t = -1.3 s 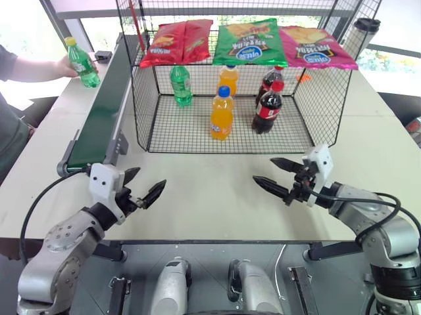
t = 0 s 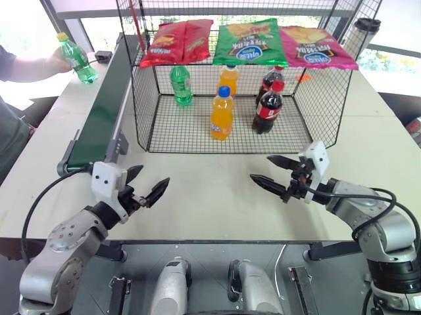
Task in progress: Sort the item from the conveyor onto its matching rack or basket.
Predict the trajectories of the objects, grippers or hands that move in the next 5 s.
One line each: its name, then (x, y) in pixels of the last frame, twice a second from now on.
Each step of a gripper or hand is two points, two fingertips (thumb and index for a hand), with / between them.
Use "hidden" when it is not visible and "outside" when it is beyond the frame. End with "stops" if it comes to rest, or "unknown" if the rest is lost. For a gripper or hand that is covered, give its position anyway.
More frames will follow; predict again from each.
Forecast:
green soda bottle with yellow cap: (78, 59) (95, 46) (116, 35) (109, 49) (102, 65) (92, 86) (80, 110) (107, 110) (145, 112) (179, 114) (179, 112)
left gripper: (143, 165)/(170, 177) (136, 158)/(164, 169) (126, 150)/(156, 159) (72, 130)/(107, 133) (59, 127)/(97, 124) (61, 122)/(98, 119) (63, 116)/(98, 112) (98, 111)/(132, 111) (139, 112)/(168, 113) (169, 114)/(193, 115) (165, 110)/(193, 110)
right gripper: (266, 157)/(250, 175) (266, 156)/(249, 174) (264, 155)/(248, 173) (251, 149)/(237, 171) (241, 149)/(228, 175) (244, 151)/(230, 175) (245, 150)/(230, 173) (257, 142)/(240, 164) (264, 138)/(246, 159) stops
human hand: (71, 67)/(87, 59) (87, 53)/(95, 42) (107, 39)/(107, 26) (54, 94)/(53, 94) (38, 128)/(34, 136) (36, 127)/(32, 136) (34, 127)/(30, 136) stops

